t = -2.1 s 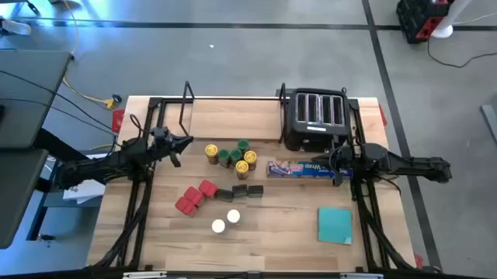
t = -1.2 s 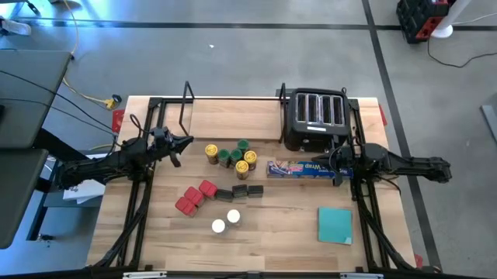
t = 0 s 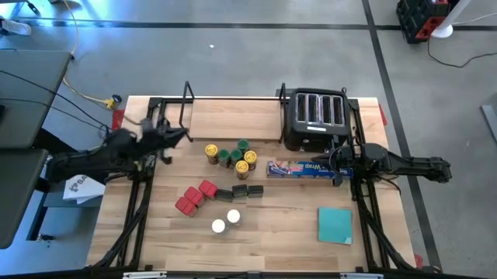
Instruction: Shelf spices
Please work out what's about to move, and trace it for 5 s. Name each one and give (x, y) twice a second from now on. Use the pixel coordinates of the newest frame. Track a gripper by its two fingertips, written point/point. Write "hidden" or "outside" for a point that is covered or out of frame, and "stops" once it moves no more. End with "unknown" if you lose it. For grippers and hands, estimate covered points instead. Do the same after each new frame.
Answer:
yellow-lidded spice jar: (212, 154) (212, 154) (212, 154) (212, 154) (212, 154) hidden hidden (199, 96) (199, 98) stops
robot's left gripper: (190, 129)/(190, 130) (218, 136)/(218, 148) (216, 141)/(215, 155) (213, 143)/(211, 158) (213, 147)/(211, 159) (212, 140)/(212, 150) (202, 99)/(206, 107) (196, 91)/(202, 100) (194, 92)/(199, 101) stops

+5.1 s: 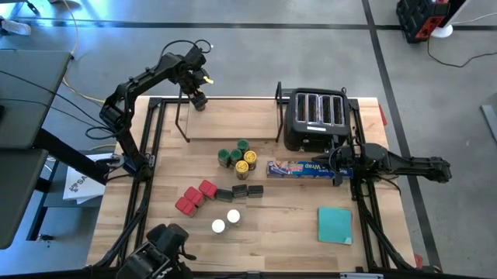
robot's left gripper: (192, 91)/(199, 101) (189, 89)/(196, 100) (189, 85)/(196, 97) (202, 89)/(207, 101) (244, 137)/(244, 152) (247, 149)/(243, 164) (248, 159)/(241, 173) (246, 162)/(240, 175) (247, 162)/(241, 175) (245, 164)/(239, 176) (244, 166)/(239, 176)

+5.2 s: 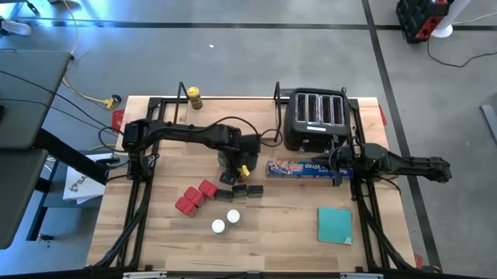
yellow-lidded spice jar: (241, 172) hidden (203, 109) (200, 114) (200, 117) hidden hidden hidden hidden hidden hidden
robot's left gripper: (244, 165)/(240, 175) (238, 129)/(236, 141) (210, 102)/(213, 112) (202, 107)/(206, 116) (198, 109)/(203, 118) (195, 104)/(201, 113) (193, 102)/(199, 112) (190, 98)/(197, 110) (196, 106)/(202, 116) (194, 112)/(196, 117) (193, 113)/(195, 117)

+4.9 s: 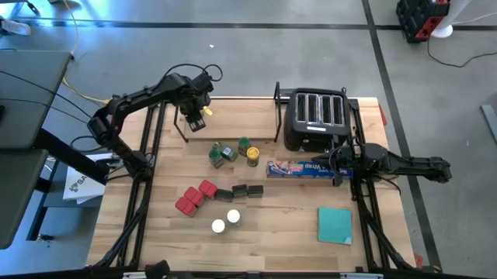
robot's left gripper: (192, 114)/(194, 118) (246, 125)/(246, 130) (260, 144)/(258, 155) (258, 152)/(254, 164) (254, 152)/(252, 165) (254, 151)/(258, 162) (254, 149)/(258, 161) (253, 159)/(253, 171) (250, 162)/(253, 173) (252, 159)/(254, 170) (252, 160)/(252, 168)

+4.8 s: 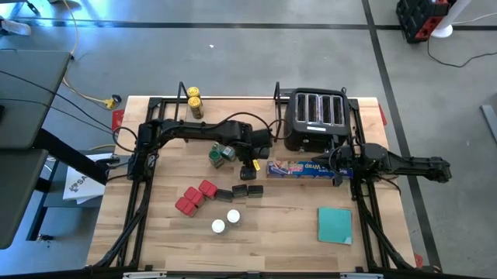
yellow-lidded spice jar: hidden hidden (245, 166) (245, 166) (245, 167) (244, 167) (244, 167) (241, 166) (231, 159) hidden hidden
robot's left gripper: (253, 161)/(254, 170) (250, 158)/(249, 164) (237, 153)/(245, 165) (237, 154)/(249, 165) (240, 154)/(249, 166) (240, 151)/(248, 165) (239, 156)/(247, 169) (241, 157)/(246, 168) (224, 142)/(229, 151) (202, 113)/(207, 123) (195, 118)/(198, 130)

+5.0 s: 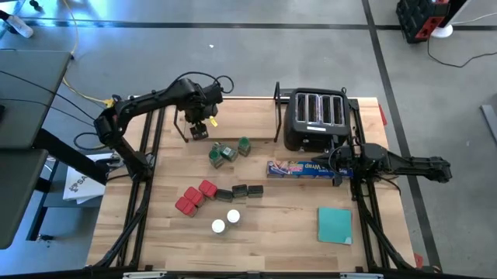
green-lidded spice jar: (216, 159) (216, 159) (216, 159) (216, 159) (216, 159) (216, 159) (216, 159) hidden hidden (212, 115) (209, 110)
robot's left gripper: (195, 118)/(198, 130) (189, 110)/(193, 122) (186, 106)/(189, 118) (207, 114)/(214, 126) (207, 146)/(218, 153) (203, 150)/(216, 158) (209, 148)/(220, 159) (216, 152)/(221, 159) (233, 131)/(236, 140) (220, 102)/(223, 110) (216, 99)/(219, 109)

